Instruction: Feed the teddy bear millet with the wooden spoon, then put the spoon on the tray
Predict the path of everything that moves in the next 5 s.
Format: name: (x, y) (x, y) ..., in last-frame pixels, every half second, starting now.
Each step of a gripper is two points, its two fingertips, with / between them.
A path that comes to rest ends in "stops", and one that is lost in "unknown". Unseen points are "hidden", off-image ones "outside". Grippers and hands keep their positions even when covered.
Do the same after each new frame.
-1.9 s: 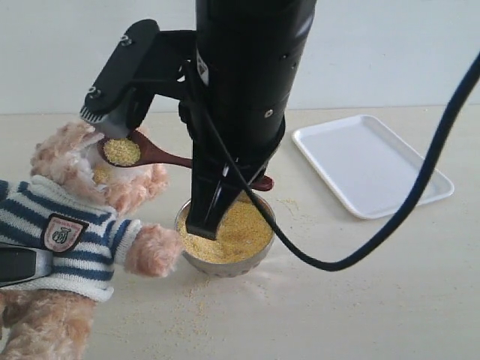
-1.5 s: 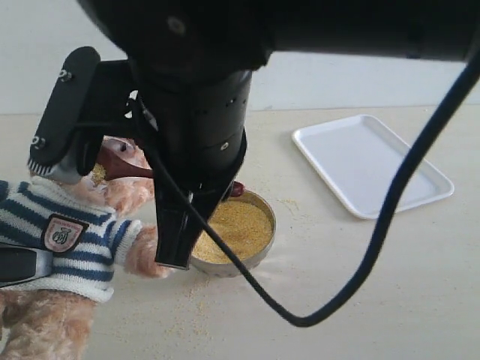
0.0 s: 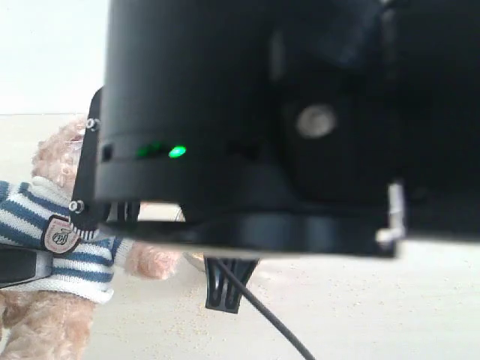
dark wooden spoon: hidden (251, 150) (298, 170) (278, 193) (266, 214) (264, 232) (259, 239) (261, 238) (267, 231) (250, 243) (263, 252)
robot's right gripper: (247, 198)/(251, 178) (285, 183)/(293, 164) (335, 200)/(341, 185) (312, 206)/(312, 191) (309, 227)/(308, 213) (308, 258)/(308, 243) (290, 270)/(293, 256) (294, 269)/(300, 256) (293, 262)/(302, 252) (265, 282)/(276, 274) (284, 297)/(294, 289)

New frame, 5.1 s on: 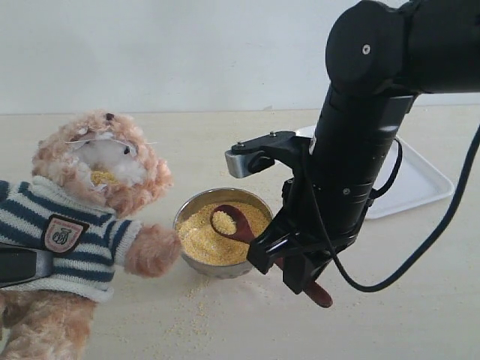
robot's right gripper: (289, 291)/(300, 283) (289, 289)/(300, 280) (291, 292)/(301, 283) (294, 292)/(304, 284) (299, 291)/(309, 282) (299, 291)/(309, 282) (293, 299)/(303, 289) (292, 298)/(302, 289) (292, 298)/(302, 289) (297, 297)/(306, 287) (301, 301)/(311, 291)

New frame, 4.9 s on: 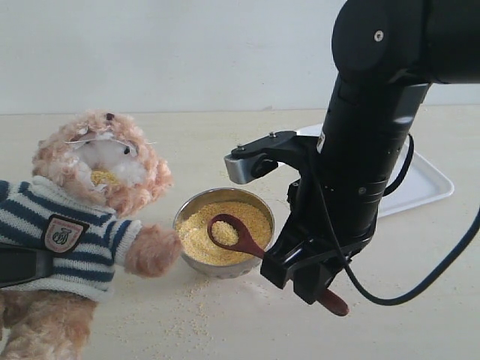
dark wooden spoon: (274, 262) (269, 257) (258, 251) (226, 242) (202, 242) (154, 192) (141, 165) (165, 153) (145, 191) (154, 181) (159, 179)
robot's right gripper: (301, 301)/(311, 291) (308, 298)/(317, 288) (286, 295)/(295, 284) (261, 274)/(271, 262) (248, 304)/(258, 287) (202, 238)/(214, 222) (185, 209)/(195, 196) (209, 197)/(218, 184) (187, 228)/(194, 213) (199, 210)/(205, 194) (196, 195)/(201, 179)

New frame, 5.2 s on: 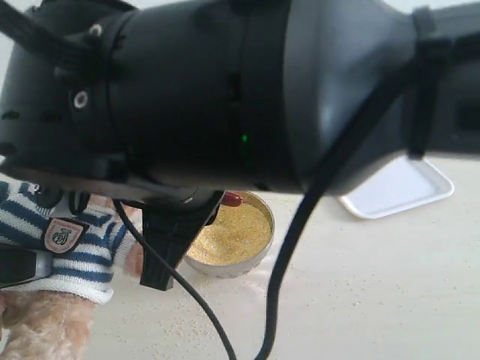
dark wooden spoon: (161, 180) hidden hidden hidden hidden (347, 133) (361, 127) (365, 133) (353, 156) (351, 165) (350, 166)
robot's right gripper: (207, 205)/(211, 189) (224, 191)/(228, 175) (198, 189)/(202, 172) (207, 182)/(209, 165) (215, 163)/(219, 145) (368, 178)/(382, 168) (422, 171)/(435, 166) (363, 166)/(373, 162) (366, 183)/(375, 180) (351, 190)/(372, 184) (379, 154)/(382, 153)

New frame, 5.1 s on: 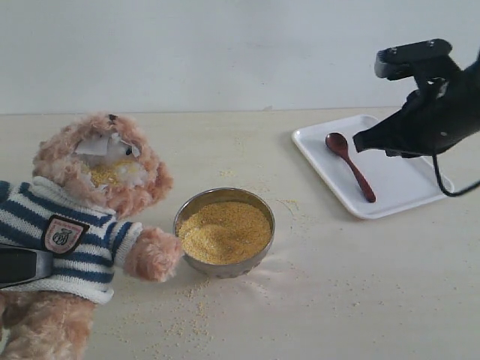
teddy bear in striped sweater: (73, 240) (73, 240) (73, 240) (73, 240) (73, 240) (73, 240) (73, 240) (70, 239) (62, 237) (56, 246) (61, 260)
robot's left gripper: (82, 250)/(92, 246) (82, 250)/(92, 246) (82, 250)/(92, 246) (82, 250)/(92, 246) (82, 250)/(92, 246) (82, 250)/(92, 246) (82, 250)/(92, 246) (83, 251)/(93, 247) (72, 243)/(85, 238) (71, 251)/(85, 244) (88, 259)/(101, 252)
robot's right gripper: (386, 149)/(388, 149) (414, 224)/(416, 223) (478, 200)/outside outside outside stops

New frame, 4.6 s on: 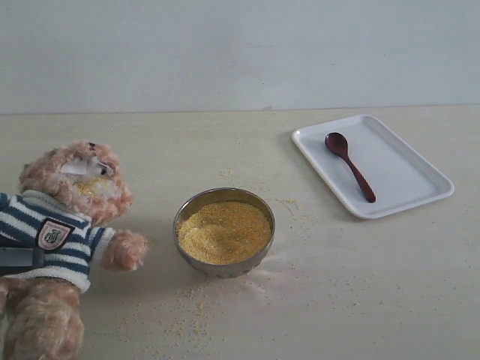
teddy bear in striped sweater: (56, 249) (62, 263) (62, 265) (61, 263) (57, 263) (53, 263) stops
robot's left gripper: (73, 249)/(88, 242) (91, 265)/(104, 257) (84, 268)/(105, 257) (79, 259)/(106, 243) (50, 244)/(77, 224) (25, 245)/(56, 223) outside/(18, 194) outside outside outside outside

